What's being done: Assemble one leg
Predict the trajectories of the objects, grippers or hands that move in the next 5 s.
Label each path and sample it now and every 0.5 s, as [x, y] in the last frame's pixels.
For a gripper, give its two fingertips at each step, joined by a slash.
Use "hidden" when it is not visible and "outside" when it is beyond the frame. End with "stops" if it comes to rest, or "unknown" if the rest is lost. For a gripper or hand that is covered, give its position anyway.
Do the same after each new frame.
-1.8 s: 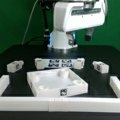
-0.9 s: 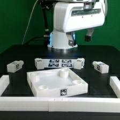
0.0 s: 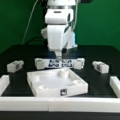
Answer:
white square tabletop: [56, 82] [56, 82] [56, 82] [56, 82] [53, 82] [55, 82] [69, 84] [84, 87] [89, 88] stops
gripper: [60, 59]/[63, 53] [53, 68]/[51, 62] [52, 77]/[49, 70] [52, 78]/[50, 71] [51, 75]/[51, 74] [52, 75]/[52, 74] [70, 76]/[70, 75] [88, 79]/[88, 78] [88, 80]/[87, 80] [88, 81]/[87, 78] [88, 84]/[85, 76]

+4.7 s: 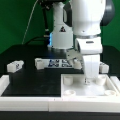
white table leg with tags: [101, 67] [101, 67] [101, 67] [101, 67] [101, 67] [101, 67] [101, 67] [101, 67] [100, 67] [100, 62] [101, 53]
gripper: [88, 82]/[86, 77] [88, 84]/[85, 76] [88, 64]/[90, 59] [85, 66]/[94, 61] [92, 63]/[107, 61] [91, 62]/[106, 60] [96, 63]/[110, 62] [93, 66]/[107, 63] [96, 66]/[103, 64] [96, 65]/[103, 64] [96, 46]/[103, 45]

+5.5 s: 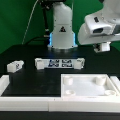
white table leg with tags: [102, 47] [93, 47] [92, 49] [103, 55] [105, 60] [104, 65] [109, 72] [111, 75] [112, 78] [111, 81] [111, 82]
gripper: [97, 48]/[104, 47] [88, 48]/[95, 47] [87, 49]/[95, 49] [97, 55]/[106, 54] [99, 62]/[108, 60] [97, 66]/[107, 65] [102, 74]/[112, 72] [104, 78]/[114, 77] [105, 80]/[115, 79] [104, 84]/[113, 83] [99, 84]/[117, 82]

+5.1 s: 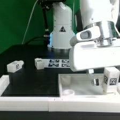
white square tabletop: [87, 88] [87, 88] [87, 88] [87, 88] [87, 88] [87, 88] [87, 88] [90, 88] stops
white table leg with tags: [111, 82] [111, 82] [111, 82] [111, 82] [110, 82] [110, 82] [111, 82] [113, 82] stops
gripper: [98, 85]/[118, 82] [98, 76]/[119, 74] [100, 77]/outside [98, 75]/[119, 71] [98, 76]/[119, 71] [104, 74]/[114, 73] [105, 74]/[116, 74] [112, 73]/outside [105, 72]/outside [105, 77]/outside [107, 78]/outside

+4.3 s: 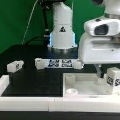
gripper: [103, 77]/outside [106, 78]/outside [111, 77]/[119, 75] [108, 76]/[119, 78] [110, 75]/[117, 79] [106, 74]/outside [103, 78]/outside [106, 79]/outside [109, 77]/[119, 79] [110, 77]/[119, 81] [104, 76]/outside

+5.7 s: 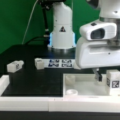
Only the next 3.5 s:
white square tabletop: [91, 88] [91, 88] [91, 88] [91, 88] [91, 88] [88, 87] [85, 86] [82, 85]
white table leg with tags: [113, 84] [113, 84] [113, 84] [113, 84] [113, 84] [109, 83] [106, 82] [102, 82]
gripper: [101, 80]/outside [108, 79]/[119, 80] [111, 78]/[118, 82] [108, 76]/outside [102, 79]/outside [101, 81]/outside [107, 80]/[118, 80] [98, 77]/[107, 81]

